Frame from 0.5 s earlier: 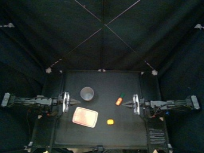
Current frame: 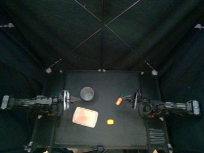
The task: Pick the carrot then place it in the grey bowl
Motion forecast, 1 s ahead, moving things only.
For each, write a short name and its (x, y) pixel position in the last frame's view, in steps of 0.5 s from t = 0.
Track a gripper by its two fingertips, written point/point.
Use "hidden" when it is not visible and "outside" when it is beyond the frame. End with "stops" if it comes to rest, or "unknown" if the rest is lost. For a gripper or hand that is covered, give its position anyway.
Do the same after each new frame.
right gripper: (123, 97)/(123, 98) (126, 99)/(126, 101) (120, 102)/(123, 105)

